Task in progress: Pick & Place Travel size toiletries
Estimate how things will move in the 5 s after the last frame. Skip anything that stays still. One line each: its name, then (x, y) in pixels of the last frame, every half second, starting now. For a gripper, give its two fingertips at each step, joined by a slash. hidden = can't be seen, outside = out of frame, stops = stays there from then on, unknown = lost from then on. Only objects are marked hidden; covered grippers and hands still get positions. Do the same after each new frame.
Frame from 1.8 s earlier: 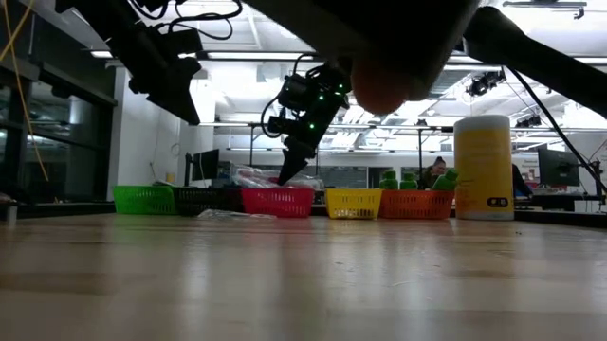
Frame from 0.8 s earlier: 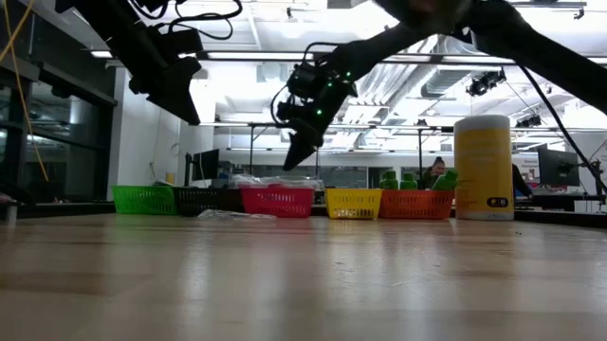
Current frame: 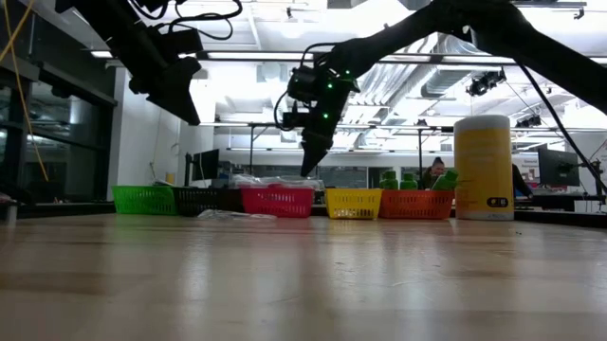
robot's right gripper: (304, 175)/(304, 175) (299, 180)/(299, 180) (294, 190)/(294, 190) (292, 178)/(292, 178) (297, 180)/(298, 173) (305, 185)/(308, 180) (308, 187)/(310, 184) (308, 192)/(309, 190) (309, 192)/(310, 191) (309, 185)/(310, 183) (301, 180)/(302, 179)

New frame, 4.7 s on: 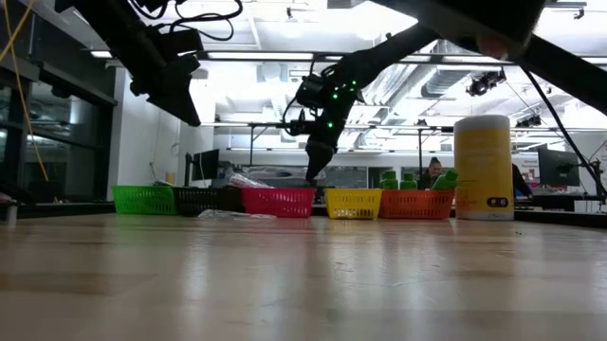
clear plastic toiletry packet: (282, 174) (269, 172) (269, 176) (265, 185) stops
robot's left gripper: (198, 124)/(200, 124) (197, 124)/(200, 124) (198, 124)/(200, 124) (196, 125)/(199, 125) (187, 125)/(189, 124) (165, 108)/(166, 107) (159, 113)/(160, 112) (159, 112)/(161, 111) (156, 105)/(157, 104) (150, 113)/(151, 112) (154, 120)/(154, 119)
robot's right gripper: (308, 179)/(309, 178) (294, 178)/(297, 178) (293, 177)/(297, 179) (297, 178)/(304, 179) (291, 137)/(297, 143) (270, 111)/(275, 119) (323, 88)/(322, 105) (413, 79)/(411, 99) (443, 83)/(438, 103) (458, 91)/(452, 110) (466, 114)/(460, 131)

